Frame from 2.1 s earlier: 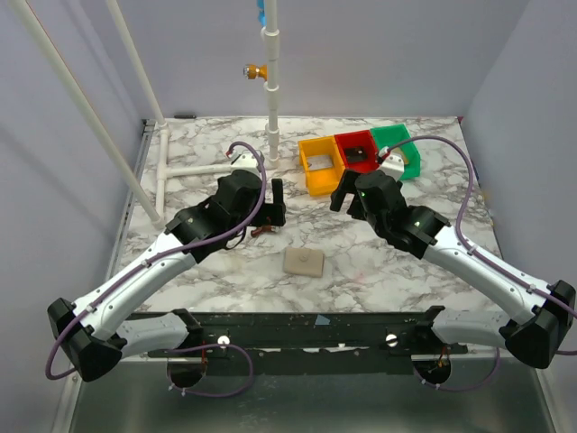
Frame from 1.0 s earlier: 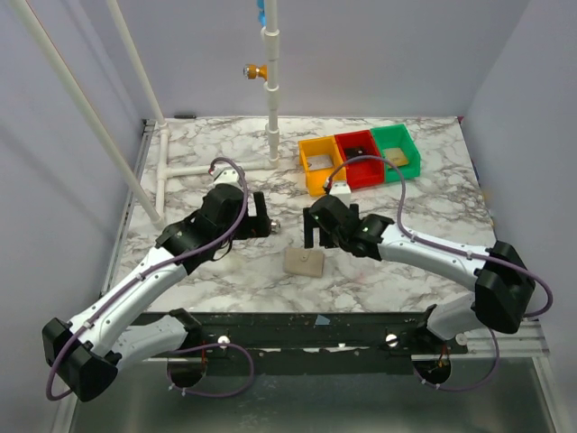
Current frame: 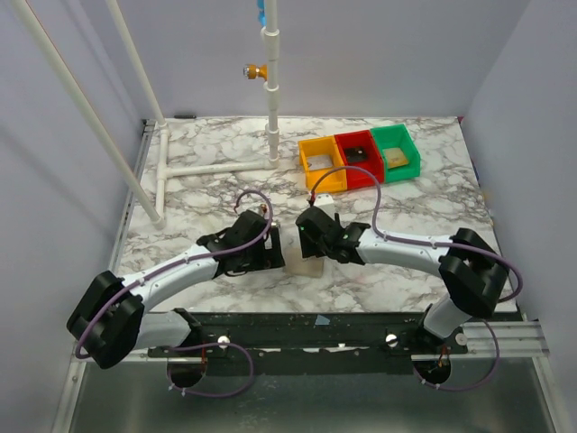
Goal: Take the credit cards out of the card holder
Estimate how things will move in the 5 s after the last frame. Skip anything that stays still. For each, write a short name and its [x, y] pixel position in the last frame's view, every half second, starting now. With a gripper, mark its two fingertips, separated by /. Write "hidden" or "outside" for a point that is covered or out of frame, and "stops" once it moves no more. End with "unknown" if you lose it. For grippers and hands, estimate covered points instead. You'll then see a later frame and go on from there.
robot's left gripper: [256, 267]/[284, 262] [270, 279]/[293, 277] [274, 268]/[291, 266] [272, 249]/[289, 247] [254, 259]/[269, 254] [247, 262]/[261, 256] [252, 263]/[266, 257] [273, 265]/[287, 261] [276, 265]/[289, 261] [278, 248]/[296, 245] [276, 255]/[293, 252]
robot's right gripper: [305, 246]/[325, 242] [316, 245]/[329, 243] [326, 261]/[335, 260] [320, 260]/[330, 259] [300, 258]/[310, 253] [293, 261]/[302, 256] [299, 260]/[300, 259] [299, 262]/[299, 262] [314, 255]/[314, 255] [320, 240]/[320, 240] [319, 239]/[319, 239]

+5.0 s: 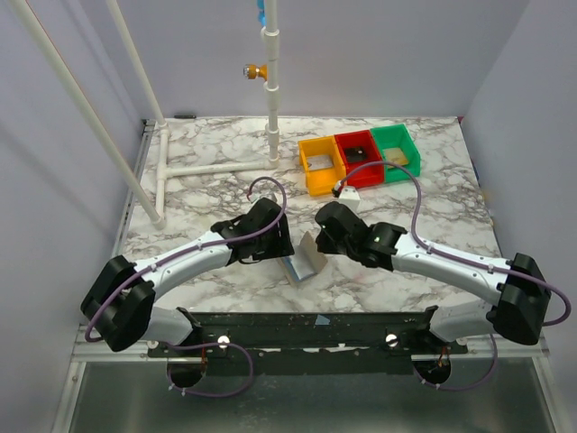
beige card holder: [303, 261] [310, 263] [310, 264] [310, 264] [310, 264] hidden [312, 265] [312, 264] [314, 265] stops
robot's left gripper: [276, 255]/[293, 251] [277, 257]/[294, 254] [272, 257]/[288, 254] [250, 255]/[265, 250] [247, 259]/[262, 253] [253, 261]/[267, 256] [270, 267]/[284, 263] [280, 264]/[293, 260] [284, 260]/[298, 258] [290, 263]/[299, 262] [290, 263]/[298, 262]
robot's right gripper: [318, 239]/[318, 239] [345, 262]/[345, 262] [328, 242]/[344, 243] [293, 259]/[321, 252] [286, 270]/[313, 261] [293, 265]/[299, 263] [297, 262]/[302, 262] [314, 261]/[315, 261] [319, 264]/[322, 265] [327, 268]/[334, 268] [334, 269]/[344, 270]

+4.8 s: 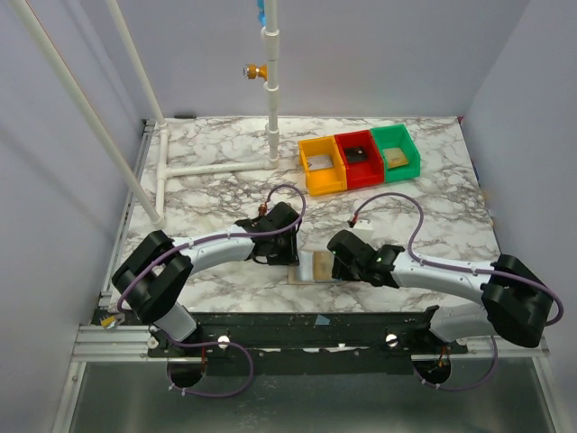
robot's left gripper: [290, 263]/[299, 262] [292, 252]/[301, 251] [311, 253]/[320, 252] [305, 264]/[314, 262] [311, 265]/[316, 263] [313, 266]/[314, 266] stops
robot's right gripper: [334, 269]/[346, 270] [333, 266]/[336, 266] stops

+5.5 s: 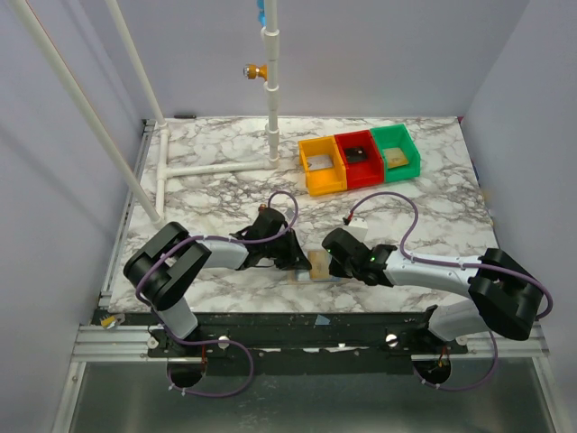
gold credit card: [319, 265] [319, 265] [316, 265] [311, 265] [307, 264] [304, 262] [306, 253] [314, 243] [319, 237] [324, 230] [328, 226]
robot's left gripper: [311, 266]/[312, 266] [311, 266]/[311, 266] [307, 266]/[307, 266] [302, 265]/[302, 265] [298, 263]/[298, 263] [297, 260]/[297, 260] [300, 251]/[300, 251] [307, 243]/[307, 243] [312, 237]/[312, 237] [316, 227]/[316, 227] [319, 225]/[319, 225]
robot's right gripper: [332, 266]/[333, 266] [332, 265]/[333, 265] [333, 265]/[333, 265] [333, 265]/[333, 265] [333, 265]/[333, 265] [338, 266]/[338, 266] [328, 242]/[344, 245] [331, 222]/[352, 228] [337, 218]/[347, 224] [334, 226]/[338, 231] [333, 228]/[334, 229]

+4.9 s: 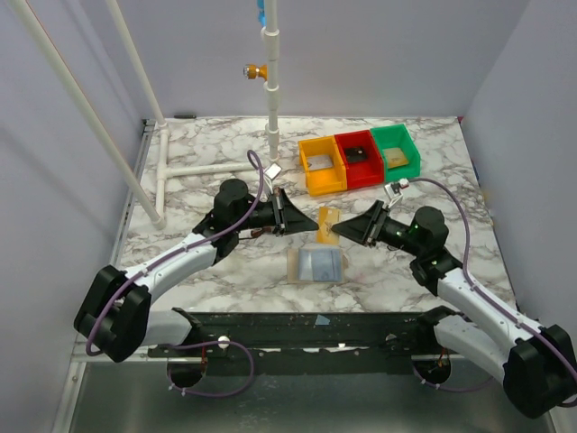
gold credit card: [328, 226] [329, 221] [355, 185] [388, 142] [396, 138] [397, 144] [396, 148] stops
robot's left gripper: [318, 225]/[318, 225] [314, 231]/[318, 227] [289, 233]/[299, 231] [275, 235]/[286, 234] stops
robot's right gripper: [333, 227]/[335, 228] [334, 225]/[334, 225] [353, 177]/[353, 177] [390, 144]/[390, 144] [403, 140]/[403, 140] [400, 145]/[400, 145] [397, 148]/[397, 148] [398, 145]/[398, 151] [398, 143]/[400, 157] [391, 154]/[399, 175] [348, 174]/[365, 190]

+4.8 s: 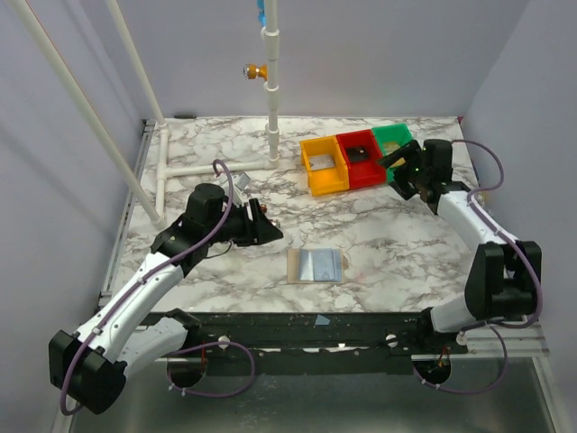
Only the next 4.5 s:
robot's left gripper: [271, 235]/[282, 233] [274, 234]/[285, 232] [293, 248]/[304, 247] [315, 255]/[327, 254] [315, 257]/[329, 260] [316, 262]/[330, 265] [316, 262]/[323, 264] [304, 264]/[311, 266] [290, 268]/[296, 268] [290, 268]/[296, 268]
robot's right gripper: [376, 162]/[389, 182] [326, 199]/[349, 211] [321, 233]/[346, 239] [329, 248]/[355, 255] [343, 239]/[369, 250] [354, 238]/[380, 251] [351, 245]/[378, 255] [337, 261]/[362, 266] [320, 260]/[339, 262] [316, 262]/[333, 264]

